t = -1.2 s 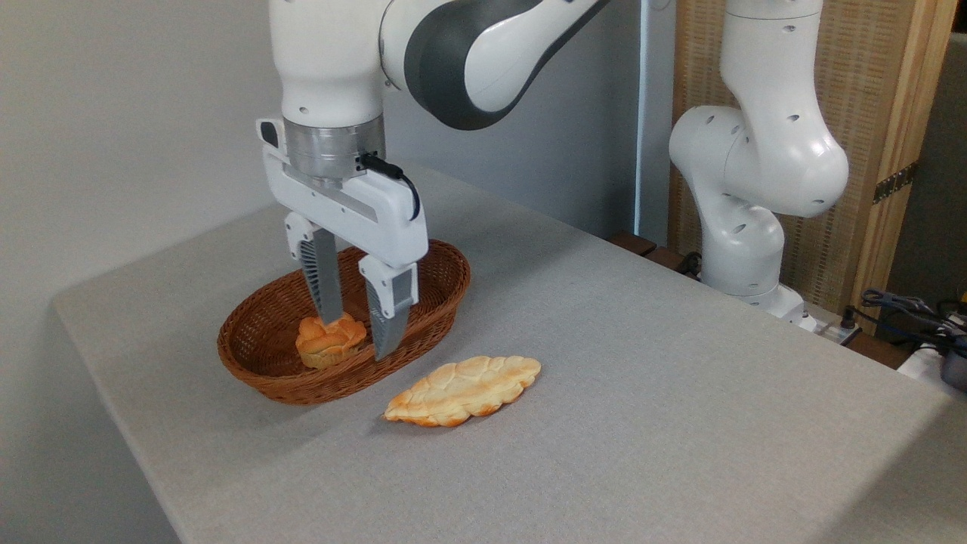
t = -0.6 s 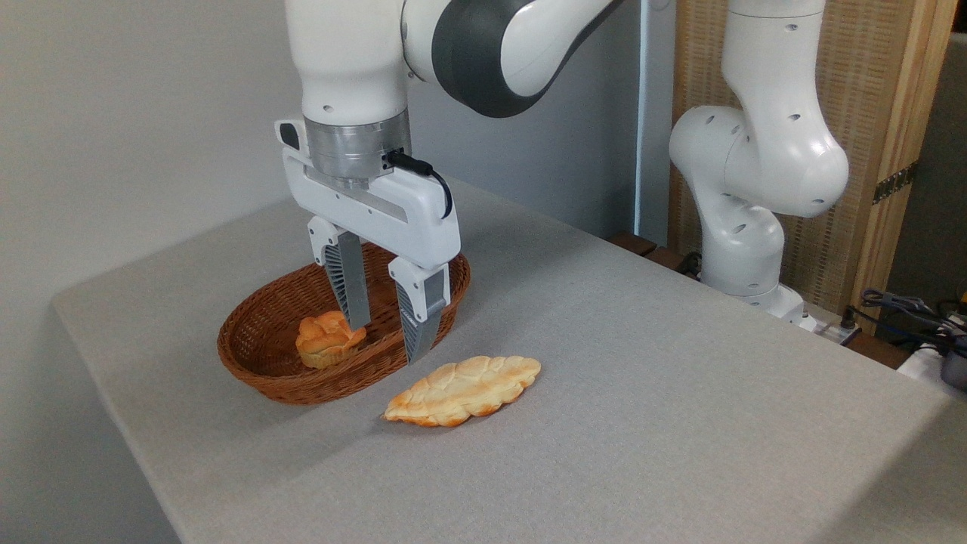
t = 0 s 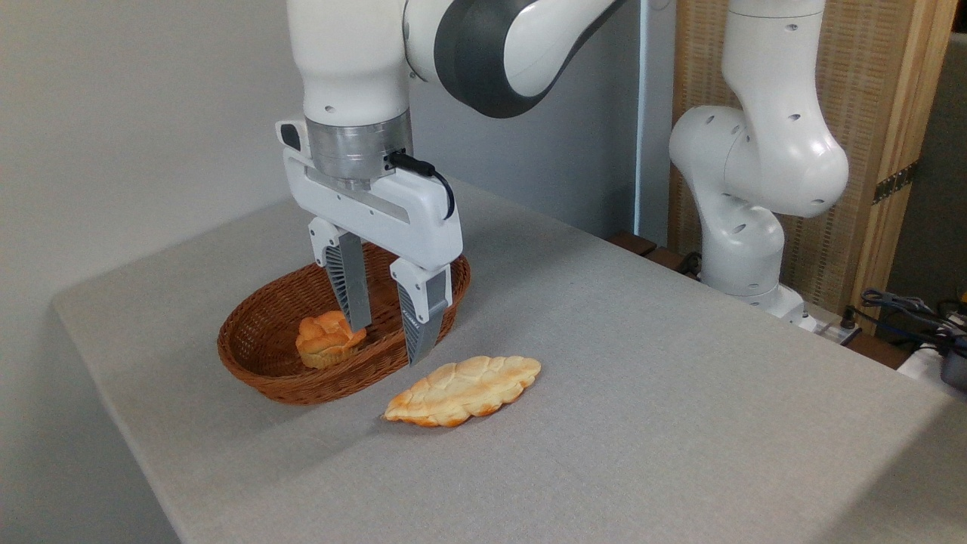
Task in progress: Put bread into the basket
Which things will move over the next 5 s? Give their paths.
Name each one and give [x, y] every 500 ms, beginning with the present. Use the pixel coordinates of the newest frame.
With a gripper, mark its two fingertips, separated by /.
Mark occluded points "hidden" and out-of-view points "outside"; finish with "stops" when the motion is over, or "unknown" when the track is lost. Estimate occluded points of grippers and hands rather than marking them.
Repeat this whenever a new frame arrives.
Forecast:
robot gripper: [360, 331]/[413, 366] [360, 331]/[413, 366] [360, 333]/[413, 368] [360, 335]/[414, 370] [360, 335]/[414, 370] [360, 335]/[414, 370] [360, 335]/[414, 370] [394, 340]/[435, 379] [452, 348]/[470, 393] [458, 359]/[476, 401] [463, 370]/[482, 409]

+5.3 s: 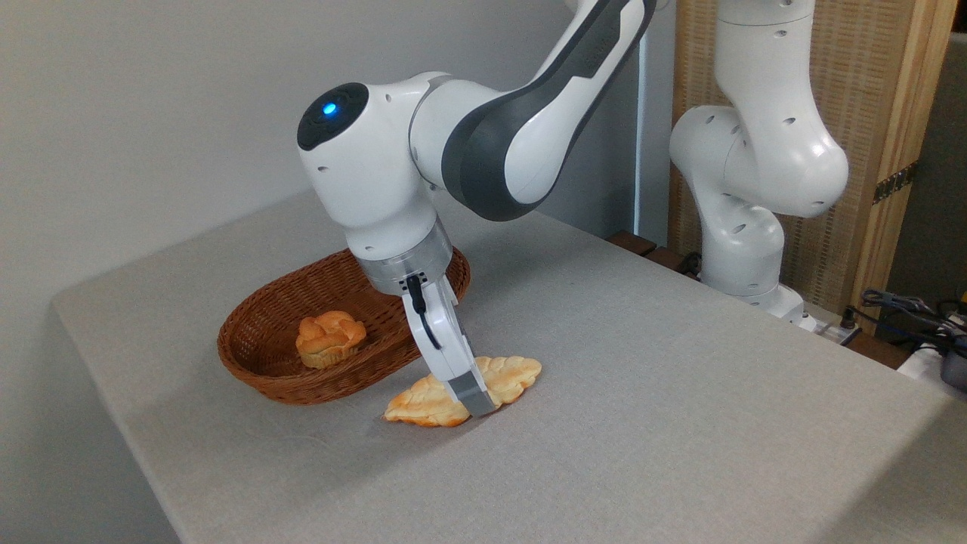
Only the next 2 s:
leaf-shaped pale bread: [462, 390] [462, 387] [453, 374] [411, 323] [370, 272]
robot gripper: [467, 376]/[485, 414] [467, 375]/[483, 405] [458, 363]/[472, 387] [417, 312]/[432, 333] [375, 261]/[391, 280]

